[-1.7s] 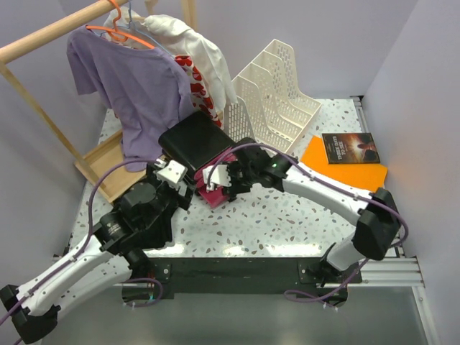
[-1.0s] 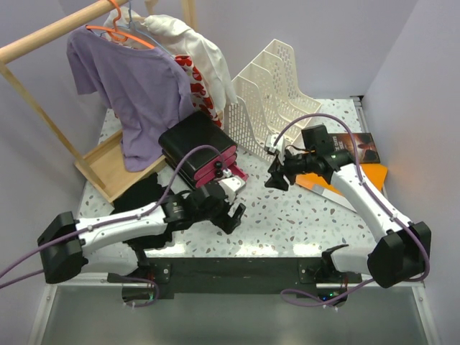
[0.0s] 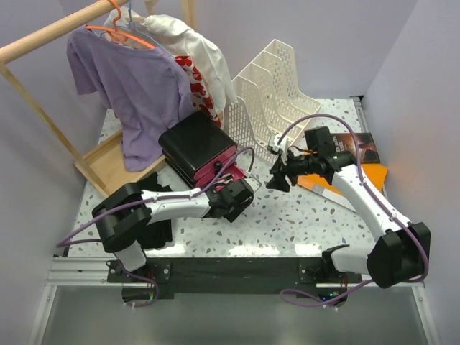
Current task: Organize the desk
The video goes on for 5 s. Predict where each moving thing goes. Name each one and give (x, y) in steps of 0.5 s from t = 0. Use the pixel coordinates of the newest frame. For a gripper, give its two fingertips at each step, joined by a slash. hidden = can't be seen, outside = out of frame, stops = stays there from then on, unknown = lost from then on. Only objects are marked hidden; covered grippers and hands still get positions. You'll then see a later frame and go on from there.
robot's left gripper: (224, 202)/(233, 212) (223, 202)/(231, 210) (230, 210)/(233, 213) (232, 213)/(232, 213) (221, 183)/(221, 183) (214, 179)/(218, 183) (219, 178)/(224, 184) (237, 189)/(242, 194) (240, 202)/(245, 207) (231, 199)/(237, 204) (215, 183)/(231, 197)

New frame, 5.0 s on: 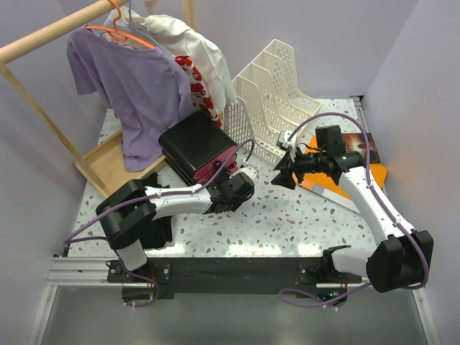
orange folder: (339, 175) (339, 175) (339, 175) (339, 175) (339, 175) (339, 175) (339, 175) (341, 173) (333, 182) (320, 193) (308, 200)
robot's left gripper: (215, 183)/(231, 196) (214, 179)/(230, 192) (230, 183)/(234, 187) (226, 183)/(233, 189) (230, 179)/(240, 187) (203, 167)/(225, 184) (191, 164)/(215, 180) (190, 165)/(214, 181) (197, 169)/(219, 186) (231, 182)/(250, 193) (249, 203)/(266, 197)
robot's right gripper: (271, 182)/(275, 168) (272, 182)/(276, 168) (272, 182)/(276, 168) (272, 181)/(276, 168) (274, 181)/(278, 167) (293, 189)/(305, 166) (309, 201)/(322, 181) (314, 189)/(318, 182) (313, 191)/(313, 190) (306, 211)/(306, 210) (297, 212)/(297, 211)

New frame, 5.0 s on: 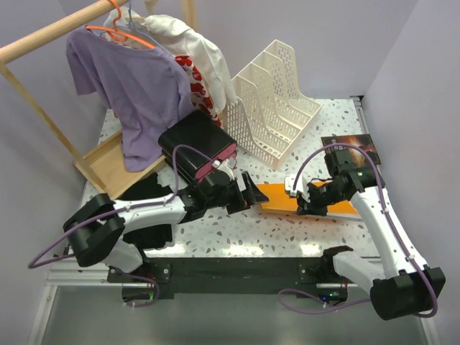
orange folder: (307, 201) (305, 191) (303, 177) (301, 157) (306, 139) hidden (308, 128) (304, 92) (306, 59) (316, 46) (313, 50)
robot's left gripper: (250, 206)/(267, 199) (267, 202)/(271, 200) (270, 175)/(272, 175) (269, 150)/(271, 148) (279, 127)/(281, 125) (276, 128)/(278, 126) (239, 108)/(255, 103) (194, 148)/(215, 165) (176, 169)/(198, 187) (176, 173)/(199, 191) (176, 173)/(199, 190)
robot's right gripper: (297, 212)/(297, 212) (293, 206)/(293, 206) (299, 207)/(299, 198) (301, 196)/(308, 165) (288, 170)/(298, 142) (296, 145)/(297, 144) (318, 131)/(320, 129) (320, 91)/(322, 90) (325, 62)/(327, 60) (331, 51)/(333, 50) (329, 52)/(331, 50)

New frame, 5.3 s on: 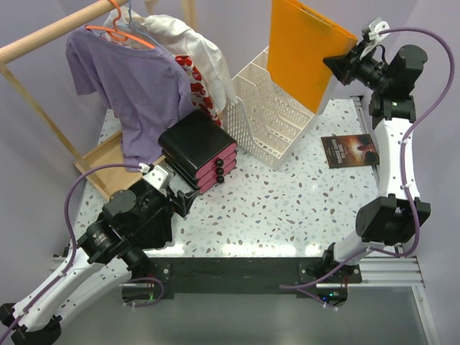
orange folder: (310, 53) (301, 56) (296, 70) (292, 78) (287, 86) (286, 89) stops
dark paperback book: (351, 151) (351, 151) (351, 151) (351, 151) (351, 151) (351, 151) (351, 151) (351, 151) (351, 150) (351, 149) (344, 158)
robot's right gripper: (325, 58)/(327, 57) (317, 62)/(319, 60) (310, 72)/(311, 71) (305, 76)/(306, 75) (303, 75)/(305, 72) (306, 87)/(321, 73) (323, 136)/(344, 121) (329, 163)/(346, 148) (320, 160)/(339, 149) (327, 154)/(333, 151) (330, 158)/(330, 157)

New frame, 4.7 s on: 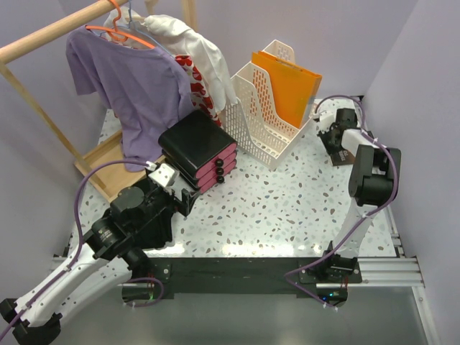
dark paperback book: (351, 149) (340, 163) (325, 177) (320, 177) (318, 178) (319, 176) (315, 179) (302, 189) (290, 196) (284, 198) (282, 199)
robot's left gripper: (177, 174)/(200, 191) (177, 174)/(200, 191) (185, 176)/(206, 192) (219, 197)/(233, 205) (219, 194)/(231, 205) (215, 196)/(228, 207) (216, 197)/(229, 208) (224, 200)/(237, 209) (235, 211)/(248, 220) (247, 213)/(257, 236) (253, 197)/(263, 221)
robot's right gripper: (329, 152)/(330, 152) (328, 165)/(328, 165) (314, 183)/(315, 183) (302, 196)/(303, 195) (293, 193)/(310, 177) (296, 182)/(301, 178) (296, 181)/(297, 180) (287, 195)/(288, 194) (280, 202)/(280, 201) (276, 201)/(276, 201) (274, 207)/(274, 206)

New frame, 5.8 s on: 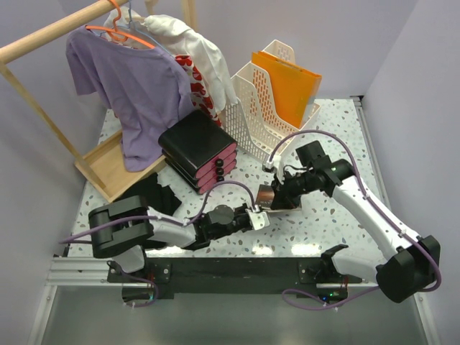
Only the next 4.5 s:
dark paperback book: (279, 199) (271, 201) (266, 205) (265, 206) (280, 154) (295, 103) (285, 102) (281, 96) (272, 106) (272, 116)
robot's left gripper: (265, 208)/(265, 209) (257, 208)/(257, 209) (250, 211)/(250, 212) (242, 202)/(250, 219) (219, 180)/(236, 205) (191, 183)/(212, 204) (187, 183)/(209, 203) stops
robot's right gripper: (271, 207)/(272, 205) (279, 209)/(278, 185) (279, 221)/(272, 197) (268, 203)/(268, 201) (315, 146)/(317, 144) (304, 99)/(306, 97) (289, 97)/(290, 95) (290, 88)/(291, 87) (275, 100)/(277, 98) (268, 106)/(280, 93)

